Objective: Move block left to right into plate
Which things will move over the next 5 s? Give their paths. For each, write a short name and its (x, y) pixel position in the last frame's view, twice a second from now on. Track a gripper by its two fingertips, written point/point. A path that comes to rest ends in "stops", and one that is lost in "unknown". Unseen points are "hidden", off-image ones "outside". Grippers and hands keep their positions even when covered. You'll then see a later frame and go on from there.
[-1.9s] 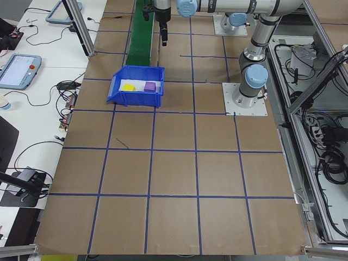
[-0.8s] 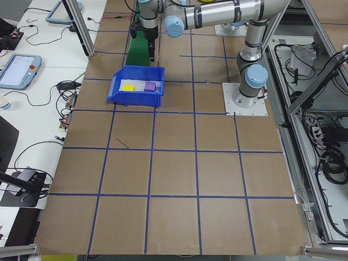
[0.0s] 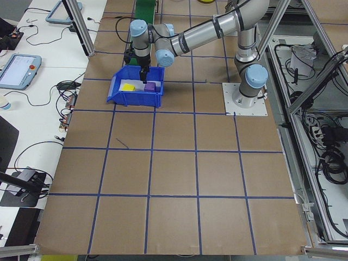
purple block: (150, 88) (150, 88) (150, 88) (150, 88) (148, 75) (146, 61) (143, 50) (141, 51) (140, 51) (139, 49) (138, 47)
black robot gripper: (145, 84)/(145, 79) (146, 87)/(146, 81) (147, 89)/(147, 84) (147, 90)/(148, 86) (146, 76)/(147, 73) (144, 62)/(145, 59) (143, 51)/(144, 47) (141, 52)/(141, 49) (137, 57)/(137, 53) (131, 63)/(131, 59) (125, 69)/(126, 65)

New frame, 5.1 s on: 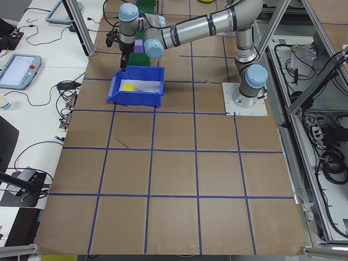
purple block: (138, 47) (139, 43) (139, 39) (139, 36) (140, 33) (140, 31) (140, 28) hidden hidden hidden hidden
yellow block: (128, 89) (128, 89) (128, 89) (128, 89) (128, 87) (128, 86) (129, 66) (133, 53) (137, 51) stops
black robot gripper: (123, 71)/(124, 67) (121, 79)/(123, 74) (119, 87)/(121, 82) (119, 90)/(121, 86) (120, 90)/(122, 85) (121, 89)/(123, 85) (124, 68)/(126, 64) (129, 55)/(131, 52) (135, 53)/(136, 49) (139, 50)/(140, 46) (143, 47)/(144, 43)

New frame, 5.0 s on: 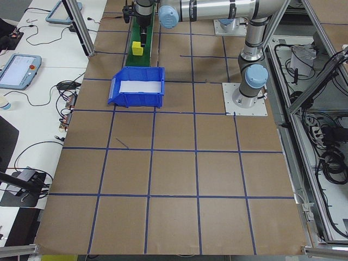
purple block: hidden (142, 13) (143, 11) (143, 8) (144, 6) (144, 4) hidden hidden hidden hidden hidden
yellow block: (138, 48) (138, 45) (138, 42) (139, 39) (139, 36) (140, 33) (140, 31) (141, 28) (141, 25) (141, 22) (142, 19)
black robot gripper: (143, 47)/(144, 43) (158, 45)/(158, 42) (165, 46)/(165, 43) (166, 48)/(166, 44) (168, 49)/(168, 46) (167, 48)/(167, 45) (167, 48)/(167, 45) (167, 48)/(167, 45) stops

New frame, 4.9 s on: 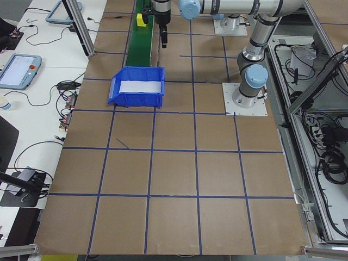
yellow block: (141, 20) (142, 17) (143, 15) (143, 13) (143, 10) (144, 7) (145, 5) (146, 3) hidden hidden hidden

